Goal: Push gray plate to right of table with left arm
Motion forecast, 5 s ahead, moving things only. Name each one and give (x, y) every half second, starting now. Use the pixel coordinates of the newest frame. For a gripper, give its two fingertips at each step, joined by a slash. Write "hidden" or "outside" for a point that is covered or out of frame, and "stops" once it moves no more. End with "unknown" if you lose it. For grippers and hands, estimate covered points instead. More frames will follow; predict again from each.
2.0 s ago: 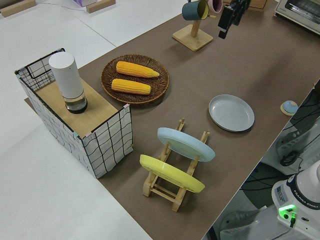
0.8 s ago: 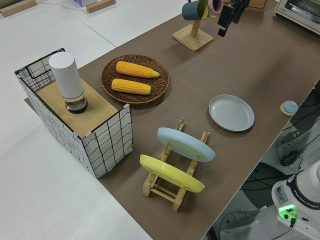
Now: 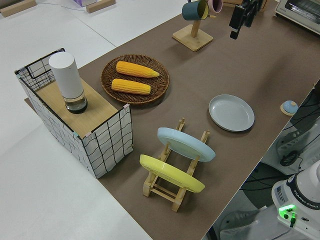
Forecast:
black robot gripper: (233, 38)/(247, 26) (240, 49)/(254, 36) (246, 61)/(260, 47) (243, 75)/(258, 61) (238, 90)/(253, 76) (230, 102)/(244, 88) (223, 108)/(238, 94) (218, 112)/(232, 97) (213, 117)/(225, 105) (209, 123)/(215, 115) (210, 123)/(214, 118)

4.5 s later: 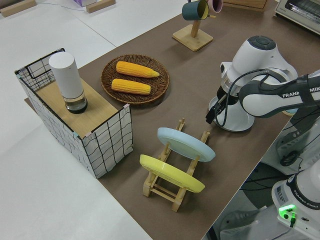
gray plate: (231, 113) (231, 113) (232, 112) (233, 107) (234, 102) (238, 97) (247, 90) (256, 80) (261, 73) (264, 66) (267, 59)
black robot gripper: (209, 123)/(214, 116) (210, 123)/(213, 118) (211, 123)/(213, 120) (216, 119)/(218, 116) (221, 114)/(223, 111) (228, 110)/(230, 107) (239, 103)/(241, 100) (249, 93)/(251, 90) (255, 85)/(257, 82) (259, 78)/(261, 75) (263, 70)/(265, 68)

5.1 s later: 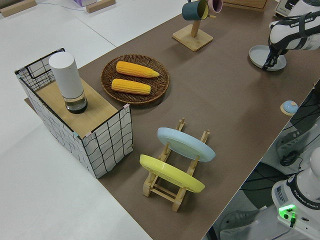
gray plate: (267, 58) (271, 55) (275, 51) stops
black robot gripper: (264, 70)/(266, 67) (268, 66)/(270, 64) (272, 62)/(274, 60) (274, 61)/(277, 58) (272, 59)/(277, 55) (263, 54)/(271, 47) (255, 48)/(264, 38) (242, 46)/(255, 35) (226, 49)/(243, 38) (216, 50)/(235, 39) (211, 50)/(231, 38)

